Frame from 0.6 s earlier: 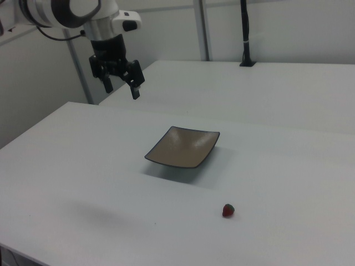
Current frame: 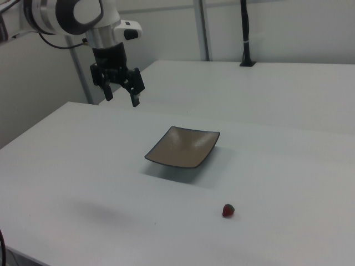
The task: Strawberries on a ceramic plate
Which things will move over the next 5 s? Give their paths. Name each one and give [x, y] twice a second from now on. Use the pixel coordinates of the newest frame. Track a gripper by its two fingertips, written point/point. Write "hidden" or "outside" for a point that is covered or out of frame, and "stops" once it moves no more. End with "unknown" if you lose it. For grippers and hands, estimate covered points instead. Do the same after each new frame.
red strawberry: [229, 211] [229, 211] [229, 211] [229, 211] [229, 211] [229, 211] [229, 211] [229, 211] [229, 211] [230, 211] [231, 203]
gripper: [136, 105]/[112, 100] [157, 111]/[129, 109] [190, 125]/[158, 126] [209, 143]/[177, 145] [220, 160]/[189, 161] [228, 178]/[197, 178] [234, 190]/[204, 191] [244, 201]/[215, 205] [244, 208]/[222, 211] [237, 212]/[227, 213] [238, 208]/[228, 210]

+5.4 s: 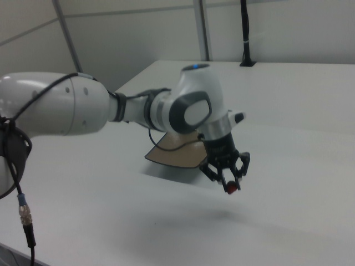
red strawberry: [231, 187] [212, 163] [192, 139] [183, 126] [183, 127] [182, 132] [182, 138] [181, 145] [180, 150] stops
gripper: [239, 189]/[228, 191] [224, 156]/[213, 157] [200, 134]/[190, 133] [189, 127]/[180, 125] [189, 127]/[180, 125] [189, 136]/[181, 134] [188, 145]/[181, 143] [188, 148]/[176, 145] [189, 141]/[168, 136] [167, 119]/[142, 115] [140, 106]/[115, 101]

